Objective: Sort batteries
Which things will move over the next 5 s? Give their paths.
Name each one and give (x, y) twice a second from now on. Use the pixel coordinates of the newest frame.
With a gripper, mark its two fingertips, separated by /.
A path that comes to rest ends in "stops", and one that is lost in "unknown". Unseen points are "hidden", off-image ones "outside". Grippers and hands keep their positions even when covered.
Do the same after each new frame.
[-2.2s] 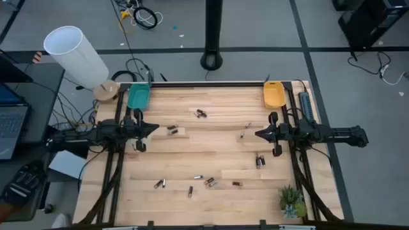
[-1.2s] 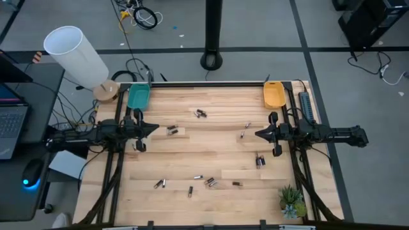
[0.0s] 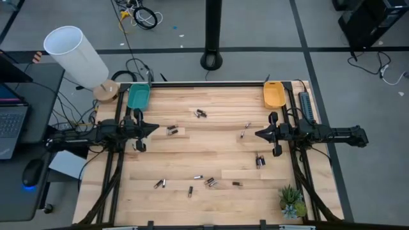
robot's left gripper: (159, 126)/(159, 127) (159, 126)/(159, 127) (155, 118)/(155, 119) (142, 100)/(142, 100) (143, 100)/(143, 100) (143, 100)/(143, 100) (138, 97)/(138, 96) (146, 92)/(146, 93) (156, 87)/(159, 89) (165, 91)/(168, 93) (166, 93)/(169, 94)
robot's right gripper: (255, 134)/(255, 133) (255, 134)/(255, 133) (255, 134)/(255, 132) (299, 93)/(299, 92) (282, 92)/(282, 92) (252, 99)/(252, 99) (244, 82)/(244, 82) (225, 97)/(225, 96) (238, 118)/(239, 109) (253, 127)/(253, 119) (251, 129)/(248, 122)

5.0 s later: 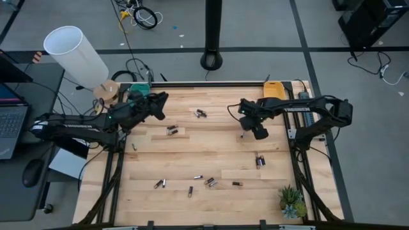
robot's left gripper: (166, 93)/(169, 94) (166, 93)/(169, 94) (165, 92)/(168, 93) (168, 94)/(170, 96) (168, 95)/(171, 97) (168, 95)/(171, 97) (168, 94)/(170, 96) (168, 96)/(171, 98) (172, 114)/(175, 117) (178, 121)/(181, 123) (180, 124)/(182, 128)
robot's right gripper: (251, 129)/(248, 122) (251, 130)/(248, 125) (249, 129)/(249, 128) (250, 127)/(249, 126) (256, 112)/(256, 111) (272, 91)/(273, 90) (270, 93)/(273, 90) (249, 106)/(251, 103) (240, 127)/(241, 123) (235, 148)/(236, 140) (237, 182)/(236, 175)

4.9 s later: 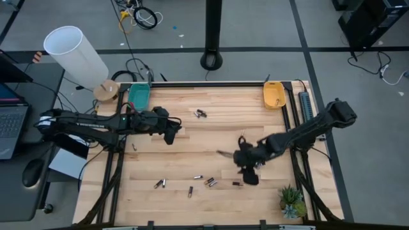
robot's left gripper: (180, 124)/(182, 127) (180, 127)/(182, 130) (181, 126)/(183, 129) (181, 124)/(183, 127) (181, 124)/(184, 127) (181, 124)/(184, 128) (181, 124)/(184, 128) (182, 124)/(184, 127) (182, 124)/(184, 127) (183, 134)/(184, 137) (185, 129)/(187, 131)
robot's right gripper: (239, 176)/(238, 169) (231, 186)/(231, 179) (232, 188)/(233, 181) (234, 184)/(234, 177) (234, 184)/(234, 179) (231, 189)/(231, 182) (240, 183)/(241, 176) (241, 184)/(242, 177) (241, 180)/(241, 175) (238, 177)/(237, 175) (218, 161)/(218, 159)

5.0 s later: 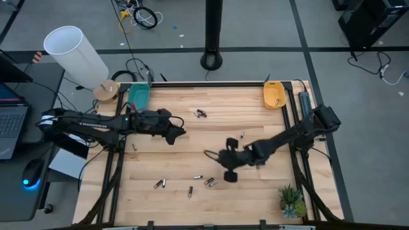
black and copper battery: hidden hidden (191, 115) (188, 105) (186, 95) (185, 95) (183, 95) (184, 96) (185, 96) hidden hidden
robot's left gripper: (185, 129)/(187, 131) (182, 119)/(183, 122) (172, 96)/(174, 99) (173, 89)/(174, 93) (184, 94)/(187, 98) (185, 93)/(187, 97) (185, 89)/(188, 94) (187, 91)/(189, 94) (187, 92)/(188, 93) (158, 85)/(160, 86) (137, 90)/(139, 89)
robot's right gripper: (218, 161)/(218, 159) (199, 128)/(199, 126) (195, 116)/(195, 114) (189, 106)/(189, 104) (188, 97)/(188, 95) (187, 97)/(186, 95) (186, 98)/(186, 97) (186, 100)/(186, 98) (186, 102)/(186, 96) (203, 96)/(204, 89) (209, 113)/(209, 106)

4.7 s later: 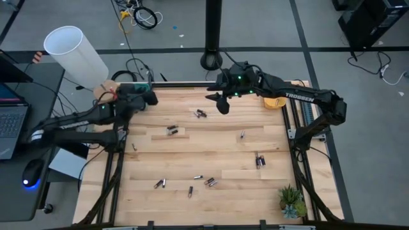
black and copper battery: (173, 132) (173, 132) (173, 132) (173, 132) hidden hidden hidden hidden hidden hidden (201, 105)
robot's left gripper: (143, 87)/(145, 87) (137, 91)/(139, 91) (140, 94)/(145, 94) (158, 102)/(161, 103) (174, 124)/(176, 128) (174, 130)/(176, 135) (175, 125)/(177, 130) (176, 130)/(177, 134) (177, 131)/(178, 133) (186, 121)/(187, 122) (199, 102)/(200, 103)
robot's right gripper: (206, 98)/(207, 91) (217, 120)/(217, 114) (236, 125)/(237, 120) (227, 127)/(227, 121) (219, 126)/(219, 120) (219, 127)/(219, 122) (218, 132)/(219, 126) (218, 131)/(219, 125) (218, 130)/(219, 125) (218, 126)/(218, 121) (207, 125)/(207, 120)

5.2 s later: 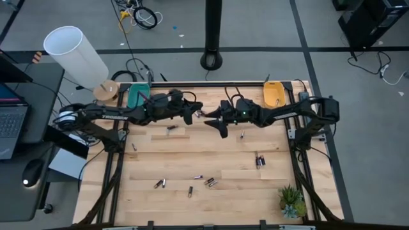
robot's left gripper: (202, 104)/(203, 105) (204, 104)/(204, 105) (203, 103)/(204, 105) (198, 94)/(201, 98) (199, 98)/(202, 102) (202, 98)/(204, 101) (202, 99)/(203, 100) (166, 100)/(168, 101) (138, 95)/(141, 95) (148, 101)/(152, 102) (174, 118)/(176, 121)
robot's right gripper: (203, 122)/(204, 116) (198, 112)/(199, 106) (199, 110)/(199, 109) (199, 112)/(199, 111) (199, 112)/(199, 110) (194, 108)/(194, 106) (195, 110)/(196, 102) (198, 114)/(200, 106) (196, 120)/(198, 111) (196, 118)/(198, 109) (198, 114)/(199, 105)

